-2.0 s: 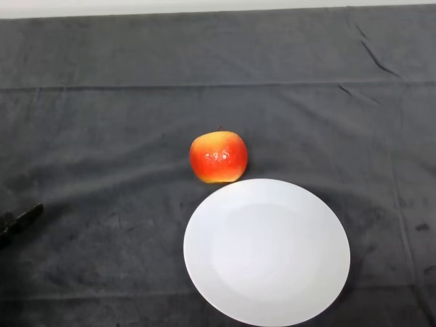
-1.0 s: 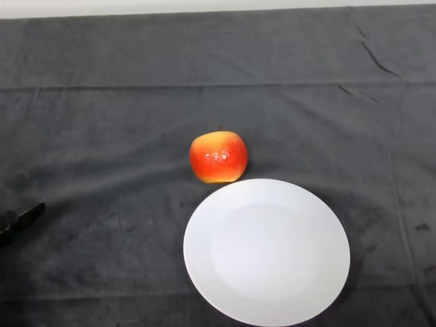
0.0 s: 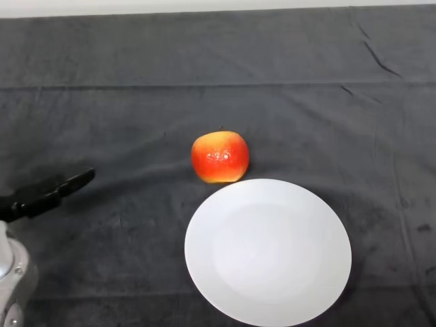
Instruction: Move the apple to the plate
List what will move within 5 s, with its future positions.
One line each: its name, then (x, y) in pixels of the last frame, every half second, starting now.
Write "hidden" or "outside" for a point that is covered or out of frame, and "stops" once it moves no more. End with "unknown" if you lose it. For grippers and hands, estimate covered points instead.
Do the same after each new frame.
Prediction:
red and yellow apple: (219, 157) (219, 157) (219, 157) (219, 157) (219, 157) (219, 157) (221, 153) (236, 149) (238, 138) (245, 125) (266, 114)
robot's left hand: (21, 152) (46, 143) (81, 129) (130, 117) (178, 139) (206, 139) (207, 140) (220, 141) (249, 146) (256, 132) (276, 126)

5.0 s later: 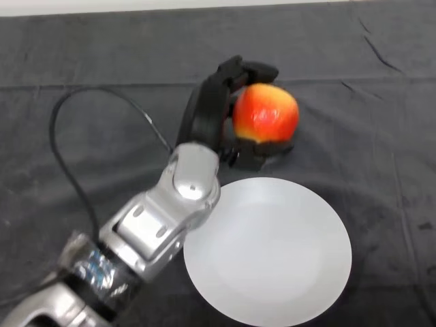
red and yellow apple: (266, 114) (262, 153) (264, 191) (272, 203) (266, 214) (271, 217) (250, 196) (257, 201) (251, 209) (256, 236) (260, 245)
robot's left hand: (276, 126) (270, 164) (271, 201) (276, 210) (257, 206) (243, 200) (201, 152) (127, 126) (41, 133) outside outside

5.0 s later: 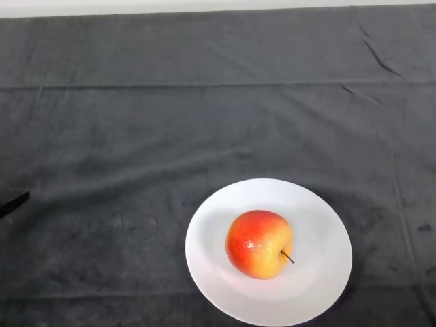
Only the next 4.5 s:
red and yellow apple: (260, 245) (255, 228) (260, 209) (256, 227) (253, 223) (260, 220) (259, 228) (257, 215) (256, 228) (260, 226)

